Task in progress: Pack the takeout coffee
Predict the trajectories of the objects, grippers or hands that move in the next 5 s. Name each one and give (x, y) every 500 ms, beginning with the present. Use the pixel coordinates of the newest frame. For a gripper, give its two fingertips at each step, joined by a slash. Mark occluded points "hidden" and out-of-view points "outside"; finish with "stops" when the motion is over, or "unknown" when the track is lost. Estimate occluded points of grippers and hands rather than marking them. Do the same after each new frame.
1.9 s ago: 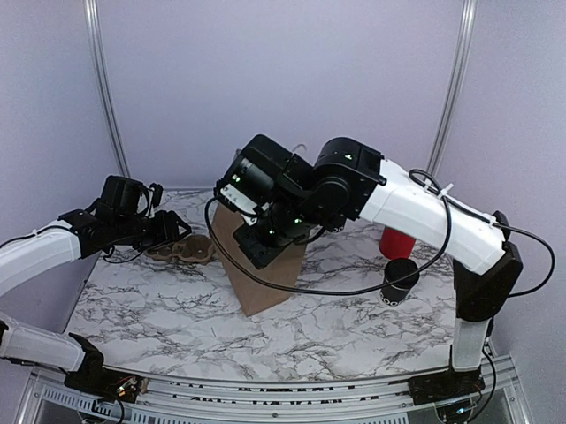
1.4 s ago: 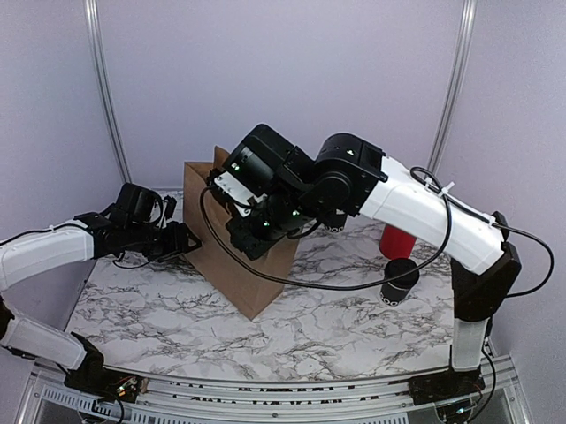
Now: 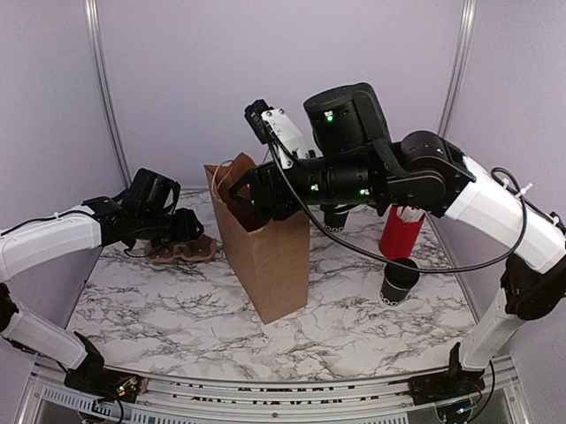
cardboard cup carrier: (180, 248) (180, 248) (180, 248) (181, 248) (182, 247) (183, 247) (182, 246) (182, 245) (181, 243) (173, 231) (165, 224)
robot's left gripper: (184, 235)/(202, 230) (162, 246)/(179, 242) (162, 253)/(180, 249) (163, 258)/(181, 255) (166, 253)/(185, 250) (173, 243)/(192, 242) (175, 253)/(189, 254) (177, 251)/(186, 251) (176, 249)/(184, 250) (166, 234)/(175, 234) (157, 231)/(167, 231)
robot's right gripper: (231, 192)/(255, 181) (275, 200)/(306, 185) (339, 212)/(374, 203) (345, 199)/(381, 197) (335, 200)/(368, 197) (336, 197)/(368, 195) (335, 193)/(367, 192) (328, 190)/(361, 188) (324, 189)/(358, 186) (320, 175)/(354, 172) (310, 158)/(345, 154)

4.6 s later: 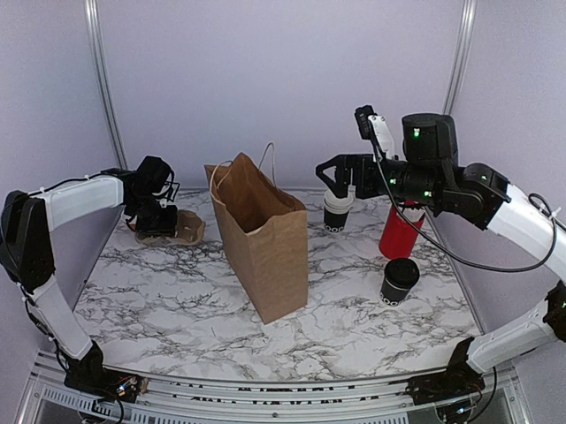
brown paper bag: (260, 235) (260, 235) (260, 235) (260, 235) (253, 234) (245, 244) (238, 258) (233, 246) (245, 252) (253, 254) (260, 256)
cardboard cup carrier: (171, 228) (164, 223) (162, 216) (160, 209) (157, 160) (177, 148) (194, 176) (203, 213) (202, 231) (206, 233) (210, 235)
robot's left gripper: (164, 233)/(173, 233) (156, 229)/(166, 228) (156, 225)/(165, 225) (152, 219)/(161, 218) (137, 165)/(147, 163) (164, 132)/(172, 132) (187, 174)/(192, 177) (199, 212)/(202, 216) (192, 229)/(198, 233) (197, 241)/(205, 245) (193, 222)/(199, 227)
robot's right gripper: (319, 169)/(353, 166) (309, 158)/(344, 154) (306, 157)/(340, 152) (273, 140)/(301, 135) (257, 156)/(264, 154) (225, 156)/(225, 156) (212, 178)/(212, 178) (213, 155)/(213, 155) (216, 168)/(216, 168) (219, 185)/(219, 185) (220, 186)/(220, 186)

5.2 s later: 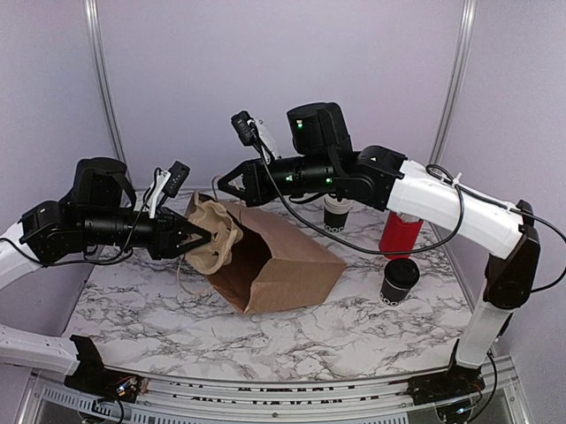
brown paper bag: (263, 256) (260, 257) (252, 256) (247, 247) (255, 247) (263, 247) (270, 246) (276, 244) (278, 239) (276, 235) (275, 234)
cardboard cup carrier: (211, 236) (224, 243) (226, 247) (238, 234) (248, 234) (258, 234) (268, 237) (280, 245) (287, 248) stops
robot's left gripper: (204, 232)/(210, 237) (217, 246)/(223, 251) (215, 244)/(224, 250) (220, 223)/(230, 230) (218, 210)/(229, 219) (230, 230)/(242, 241) (250, 225)/(262, 236) (253, 225)/(267, 236) (241, 208)/(263, 223) (201, 178)/(230, 186) (185, 218)/(208, 217)
robot's right gripper: (220, 186)/(220, 186) (219, 183)/(219, 183) (215, 179)/(215, 179) (217, 141)/(217, 141) (226, 140)/(226, 140) (250, 158)/(250, 158) (268, 151)/(268, 151) (272, 149)/(272, 149) stops

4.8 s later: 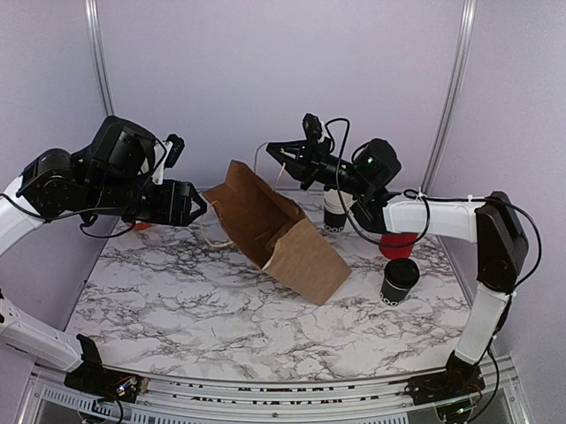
brown paper bag: (275, 234) (275, 233) (275, 233) (275, 233) (261, 238) (243, 243) (246, 230) (233, 225) (227, 227) stops
robot's left gripper: (179, 207)/(205, 208) (200, 213)/(218, 210) (206, 215)/(219, 213) (204, 210)/(217, 206) (209, 214)/(209, 214) (190, 156)/(190, 156) (195, 164)/(195, 164) (197, 163)/(197, 163) (166, 182)/(183, 173) (122, 227)/(147, 209) (146, 264)/(168, 245)
robot's right gripper: (271, 147)/(271, 147) (269, 149)/(269, 149) (268, 146)/(268, 146) (268, 146)/(268, 146) (268, 147)/(268, 147) (284, 142)/(285, 145) (308, 180)/(326, 186) (335, 197)/(368, 197) (317, 205)/(347, 201) (288, 204)/(315, 200) (273, 221)/(299, 216)

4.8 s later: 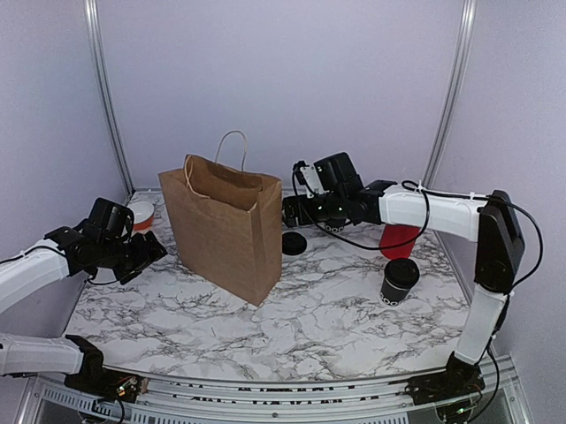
robot's left gripper: (141, 269)/(165, 251) (161, 259)/(180, 240) (196, 241)/(216, 224) (184, 226)/(206, 211) (169, 221)/(193, 207) (163, 226)/(187, 214) (160, 225)/(185, 213) stops
robot's right gripper: (278, 215)/(304, 211) (264, 258)/(289, 249) (259, 267)/(287, 255) (321, 229)/(356, 225) (362, 256)/(395, 254) (399, 267)/(430, 269) (392, 269)/(422, 269) (390, 268)/(420, 268) (390, 269)/(416, 268) (388, 269)/(415, 268) (390, 264)/(413, 264)

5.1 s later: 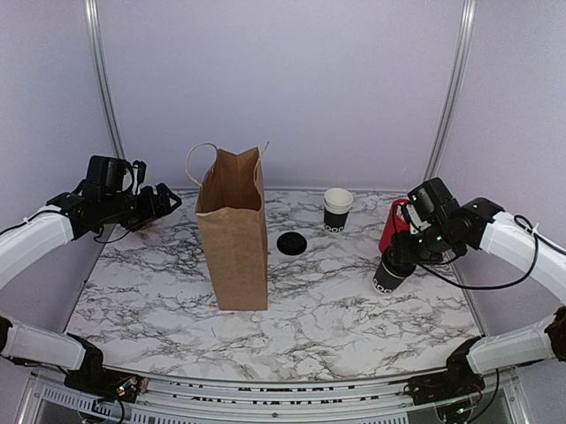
brown paper bag: (235, 231) (235, 231) (235, 231) (215, 219) (199, 226) (203, 239) (219, 243) (243, 230) (286, 234) (307, 252) (297, 252)
black lidded coffee cup: (394, 269) (378, 246) (362, 208) (347, 181) (324, 159) (287, 169) (257, 203) (261, 196) (284, 189) (296, 223) (296, 243)
robot's left gripper: (156, 215)/(180, 202) (153, 186)/(175, 172) (173, 162)/(192, 155) (194, 153)/(194, 153) (196, 125)/(196, 125) (229, 165)/(229, 165) (244, 166)/(244, 166) (263, 136)/(263, 136) (292, 138)/(292, 138) (278, 185)/(278, 185) (268, 183)/(268, 183)
robot's right gripper: (389, 256)/(411, 257) (375, 235)/(398, 236) (364, 197)/(386, 200) (353, 175)/(374, 180) (337, 146)/(355, 152) (293, 152)/(311, 157) (260, 191)/(278, 196) (252, 185)/(272, 189) (276, 182)/(300, 182) (279, 216)/(303, 212) (284, 245)/(308, 236)

